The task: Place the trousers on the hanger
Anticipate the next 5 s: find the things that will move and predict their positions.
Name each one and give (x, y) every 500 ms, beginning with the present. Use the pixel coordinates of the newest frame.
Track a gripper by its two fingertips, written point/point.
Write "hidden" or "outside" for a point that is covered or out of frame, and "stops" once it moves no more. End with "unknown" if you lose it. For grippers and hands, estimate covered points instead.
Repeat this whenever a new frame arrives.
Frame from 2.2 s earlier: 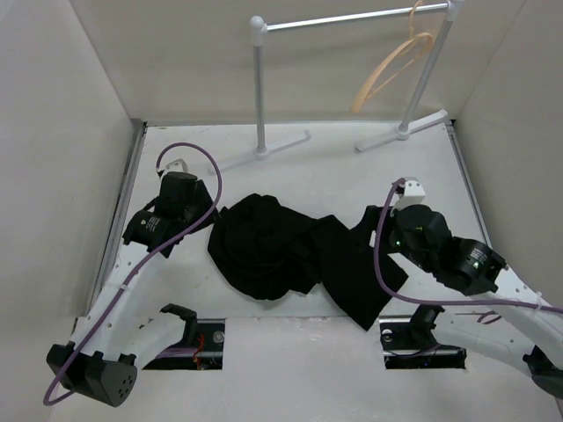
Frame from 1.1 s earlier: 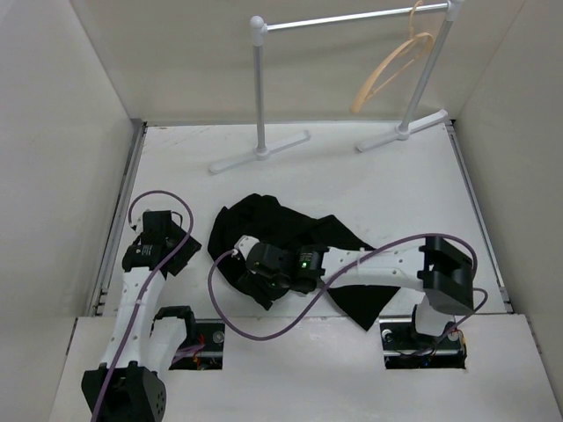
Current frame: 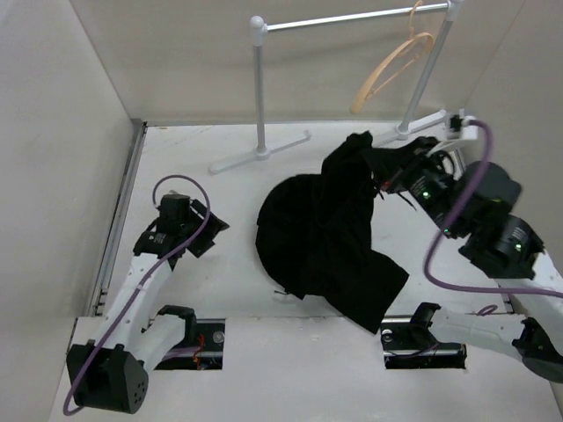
black trousers: (329, 237) (318, 228) (296, 205) (290, 212) (315, 214) (321, 202) (318, 201) (301, 204) (277, 212) (267, 212) (266, 211)
robot's left gripper: (214, 241)/(227, 225) (273, 269)/(286, 263) (179, 158)/(181, 156) (143, 156)/(145, 154) (187, 165)/(199, 153) (248, 274)/(264, 267) (281, 254)/(298, 247) (255, 212)/(257, 210) (215, 207)/(235, 202) (200, 233)/(219, 224) (210, 255)/(227, 246)
robot's right gripper: (364, 145)/(364, 145) (372, 168)/(372, 168) (346, 143)/(346, 143) (400, 162)/(400, 162) (397, 161)/(397, 161) (387, 157)/(387, 157) (382, 156)/(382, 156) (394, 154)/(394, 154) (402, 174)/(402, 174) (416, 179)/(418, 181) (394, 228)/(407, 244)

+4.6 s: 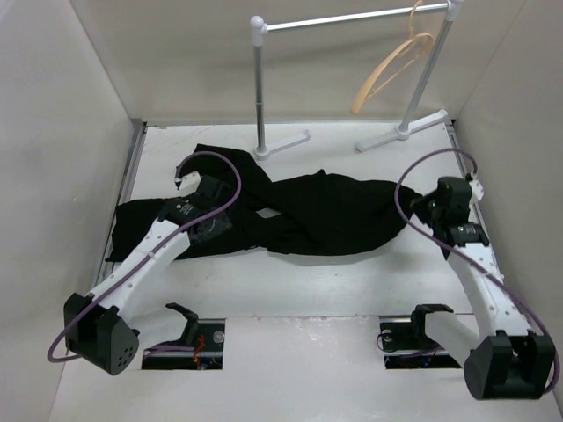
black trousers: (266, 211) (266, 211) (267, 210) (267, 210) (267, 209) (283, 200) (284, 218) (272, 239) (269, 241) (269, 241) (261, 242)
robot's left gripper: (206, 234)/(222, 226) (211, 254)/(226, 245) (201, 233)/(203, 231) (195, 227)/(197, 225) (194, 229)/(196, 227) (183, 198)/(185, 196) (177, 243)/(179, 241) (166, 279)/(178, 268) (198, 189)/(208, 178) (197, 174)/(199, 171) (127, 136)/(128, 133)
robot's right gripper: (413, 201)/(413, 201) (391, 228)/(401, 241) (417, 192)/(417, 192) (394, 234)/(407, 247) (391, 212)/(394, 217) (432, 138)/(433, 139) (437, 232)/(440, 238) (423, 224)/(436, 236) (387, 226)/(403, 236) (374, 238)/(391, 248) (384, 246)/(400, 259)

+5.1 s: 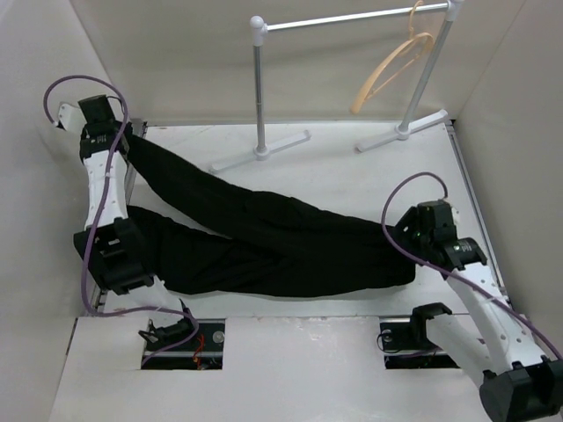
black trousers: (259, 242) (252, 244) (246, 240) (241, 237) (241, 237) (239, 240) (239, 243) (239, 243) (239, 240) (234, 232) (226, 222)
robot's left gripper: (125, 135)/(126, 131) (164, 179)/(169, 169) (287, 241)/(298, 237) (266, 262)/(279, 258) (271, 225)/(287, 219) (288, 215)/(302, 212) (282, 203)/(284, 202) (250, 192)/(257, 188) (246, 204)/(258, 198) (257, 272)/(270, 271) (236, 222)/(239, 221)
robot's right gripper: (387, 235)/(404, 250) (413, 214)/(427, 231) (400, 232)/(401, 233) (422, 165)/(422, 165) (393, 197)/(405, 215) (383, 239)/(384, 241) (352, 296)/(368, 304) (367, 251)/(382, 266) (379, 248)/(395, 261) (382, 194)/(382, 194) (369, 177)/(369, 177)

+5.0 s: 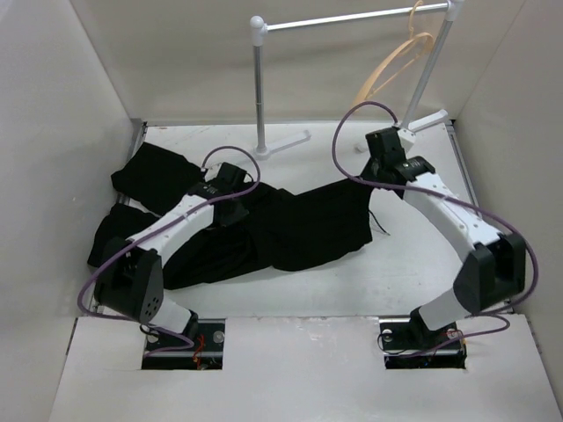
black trousers: (225, 222) (225, 222) (223, 222) (223, 222) (218, 223) (213, 222) (213, 222) (215, 222) (247, 209) stops
robot's left gripper: (236, 220)/(239, 219) (270, 211)/(284, 208) (337, 232)/(353, 237) (349, 241)/(351, 242) (314, 232)/(316, 232) (286, 232)/(288, 231) (309, 240)/(311, 240) (344, 246)/(346, 246) (413, 241)/(428, 243) (302, 213)/(319, 211) (197, 263)/(210, 252)
robot's right gripper: (369, 177)/(369, 177) (370, 164)/(390, 179) (413, 210)/(417, 217) (410, 210)/(417, 226) (373, 226)/(377, 230) (349, 221)/(363, 230) (344, 202)/(361, 213) (347, 193)/(347, 193) (409, 115)/(416, 125) (402, 186)/(405, 189) (396, 197)/(405, 209)

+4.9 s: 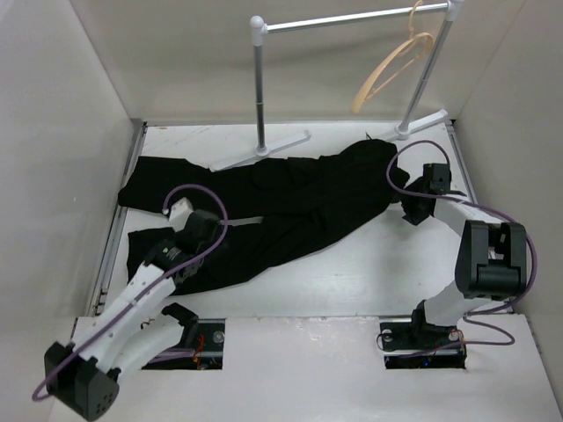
black trousers: (250, 211) (251, 212) (254, 214) (256, 215) (258, 215) (268, 214) (274, 219) (273, 221) stops
robot's left gripper: (209, 250)/(222, 240) (192, 282)/(200, 270) (175, 253)/(180, 242) (158, 246)/(164, 231) (177, 288)/(181, 279) (161, 257)/(162, 255) (144, 236)/(145, 232) (144, 252)/(151, 236) (156, 242)/(161, 233) (146, 210)/(152, 198) (184, 188)/(191, 179)
robot's right gripper: (394, 202)/(404, 216) (398, 187)/(398, 187) (421, 190)/(421, 190) (414, 194)/(426, 211) (412, 212)/(417, 223) (438, 220)/(438, 220) (432, 222)/(447, 242) (359, 235)/(362, 236) (359, 255)/(366, 259) (368, 256)/(379, 264) (368, 257)/(379, 265)

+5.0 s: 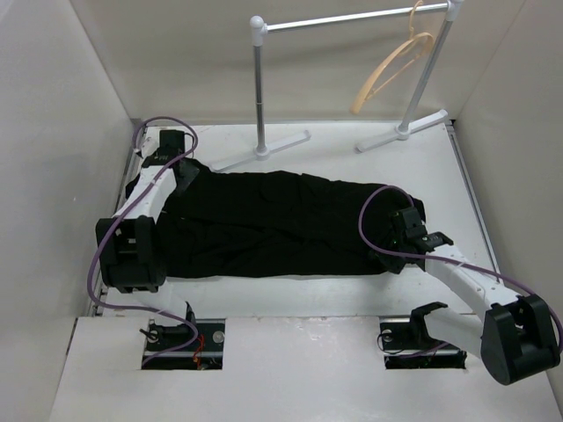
robot's left gripper: (184, 188)/(192, 178) (184, 187)/(192, 177) (186, 189)/(194, 180) (185, 188)/(193, 178) (183, 189)/(192, 179) (178, 188)/(186, 178) (161, 195)/(169, 184) (158, 278)/(162, 267) (158, 283)/(159, 276) (158, 256)/(159, 254) (162, 246)/(163, 243)
robot's right gripper: (368, 257)/(379, 265) (422, 133)/(426, 138) (423, 187)/(430, 198) (421, 197)/(427, 206) (421, 188)/(421, 188) (442, 177)/(443, 178) (426, 164)/(430, 171) (371, 217)/(379, 224) (371, 238)/(383, 248) (419, 249)/(422, 256) (419, 241)/(422, 245)

